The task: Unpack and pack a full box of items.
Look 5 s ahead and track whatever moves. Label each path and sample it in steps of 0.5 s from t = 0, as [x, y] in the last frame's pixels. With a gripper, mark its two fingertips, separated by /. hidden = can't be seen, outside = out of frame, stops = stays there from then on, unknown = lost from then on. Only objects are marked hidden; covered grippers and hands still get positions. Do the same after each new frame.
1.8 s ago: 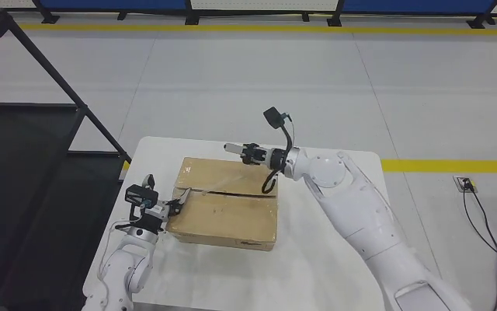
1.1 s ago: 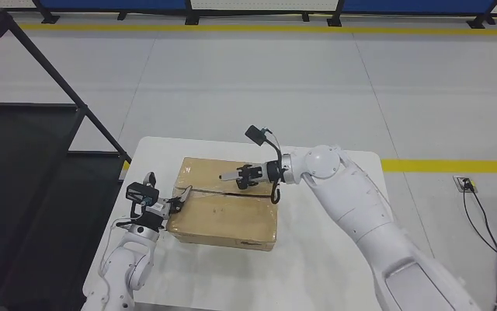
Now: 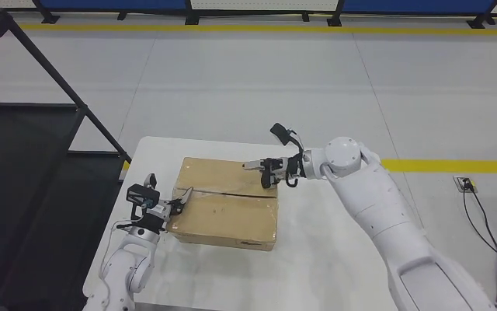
robot's left gripper: [149, 174]/[194, 189] [148, 175]/[193, 190] [146, 176]/[191, 190] [145, 175]/[191, 189] [144, 174]/[190, 188] [119, 186]/[167, 191] [137, 189]/[183, 199] [122, 182]/[172, 188] [146, 177]/[193, 190] [152, 175]/[197, 188] [153, 174]/[198, 188]
robot's right gripper: [243, 164]/[263, 181] [240, 175]/[254, 187] [242, 179]/[249, 184] [242, 181]/[242, 181] [239, 184]/[239, 184] [239, 187]/[240, 187] [243, 186]/[244, 186] [247, 187]/[247, 187] [248, 187]/[248, 187] [248, 189]/[248, 189] [246, 185]/[258, 190]

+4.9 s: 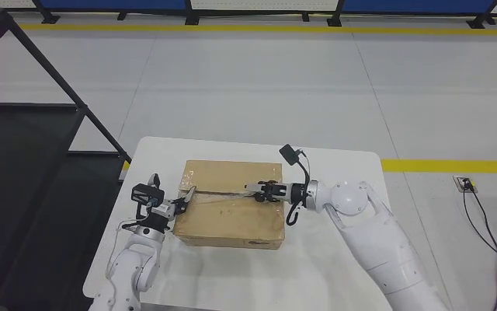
robot's right gripper: [245, 186]/[256, 191] [258, 168]/[267, 174] [242, 165]/[244, 166] [234, 175]/[234, 175] [238, 189]/[238, 189] [243, 190]/[243, 190] [227, 191]/[227, 191] [236, 182]/[236, 182] [241, 183]/[241, 183] [234, 178]/[234, 178] [231, 199]/[231, 199]

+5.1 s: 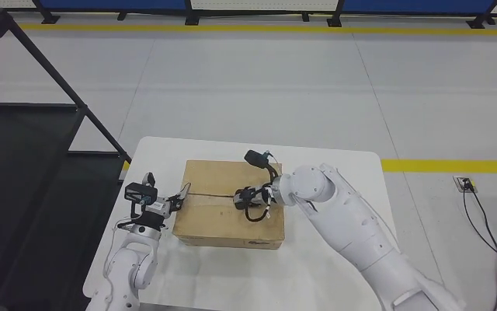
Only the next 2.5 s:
robot's left gripper: [147, 174]/[192, 185] [147, 174]/[192, 185] [142, 175]/[188, 185] [136, 177]/[183, 186] [129, 177]/[177, 185] [102, 179]/[154, 183]
robot's right gripper: [233, 200]/[233, 200] [247, 193]/[247, 193] [256, 185]/[257, 185] [243, 195]/[243, 195] [260, 190]/[260, 190] [282, 164]/[286, 168]

